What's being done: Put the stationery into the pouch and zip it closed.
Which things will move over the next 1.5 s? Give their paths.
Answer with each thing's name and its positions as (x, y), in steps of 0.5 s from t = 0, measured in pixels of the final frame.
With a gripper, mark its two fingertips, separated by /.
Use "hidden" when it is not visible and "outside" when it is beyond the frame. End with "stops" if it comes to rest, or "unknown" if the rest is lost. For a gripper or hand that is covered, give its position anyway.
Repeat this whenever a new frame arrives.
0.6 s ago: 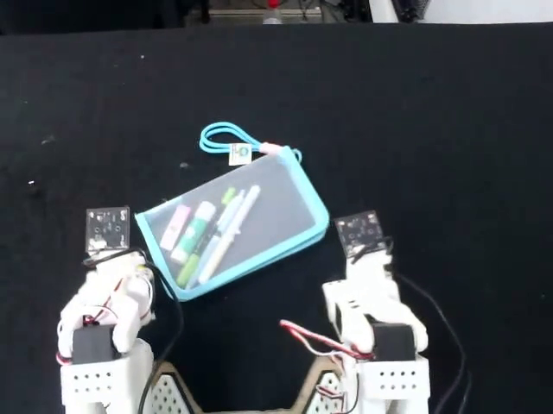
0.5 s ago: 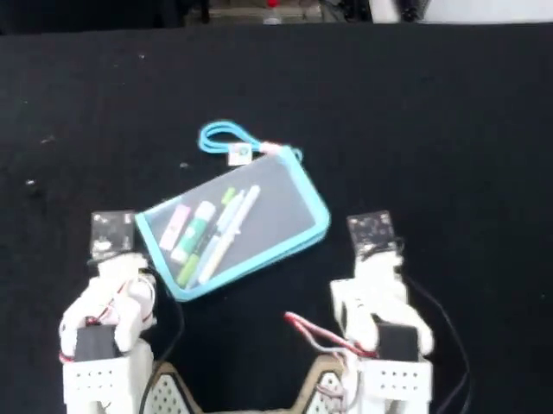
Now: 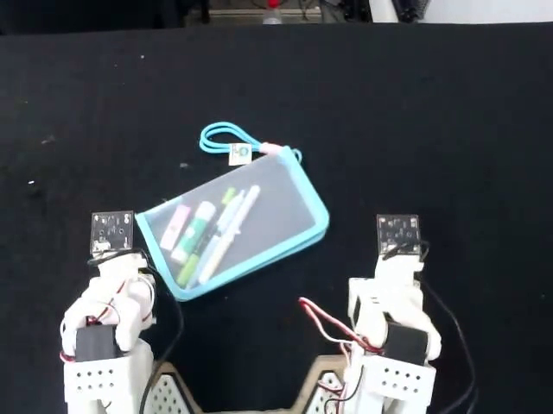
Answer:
right gripper: (385, 292)/(378, 292) (366, 291)/(360, 292) (362, 291)/(356, 292) (362, 291)/(356, 292)

